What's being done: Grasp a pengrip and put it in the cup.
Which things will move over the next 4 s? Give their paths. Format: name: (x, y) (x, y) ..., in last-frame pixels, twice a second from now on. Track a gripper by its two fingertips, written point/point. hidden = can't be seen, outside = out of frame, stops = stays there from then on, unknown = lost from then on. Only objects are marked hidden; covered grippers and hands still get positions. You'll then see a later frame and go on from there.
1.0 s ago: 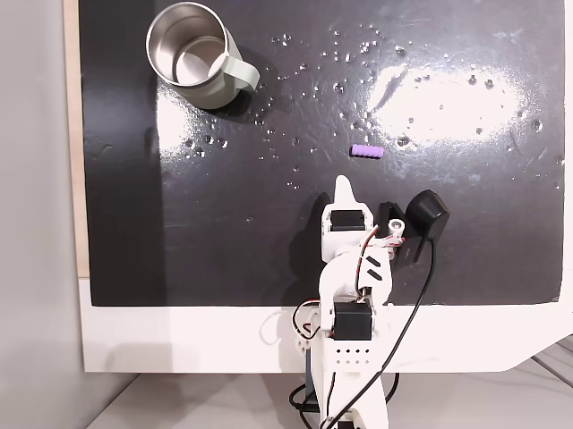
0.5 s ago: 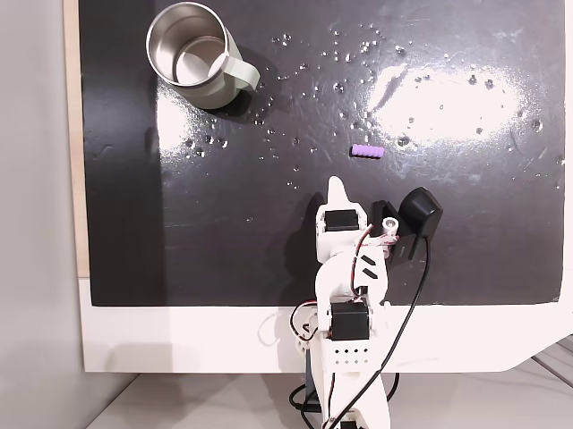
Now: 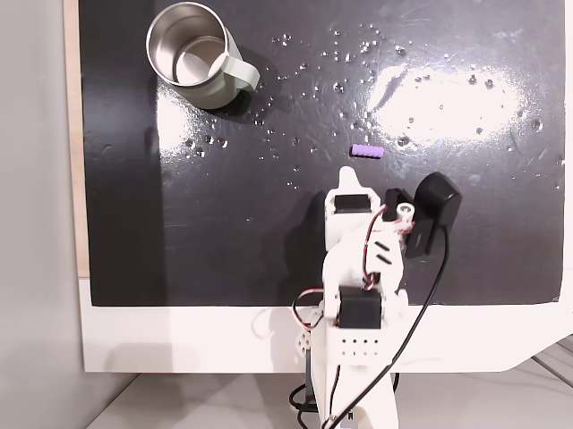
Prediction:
gripper: (349, 172)/(349, 172) (365, 156)/(368, 133) (373, 165)/(377, 142) (373, 163)/(373, 162) (359, 145)/(359, 144) (275, 83)/(275, 82) (201, 67)/(200, 66) (189, 57)/(187, 53) (193, 55)/(180, 26)

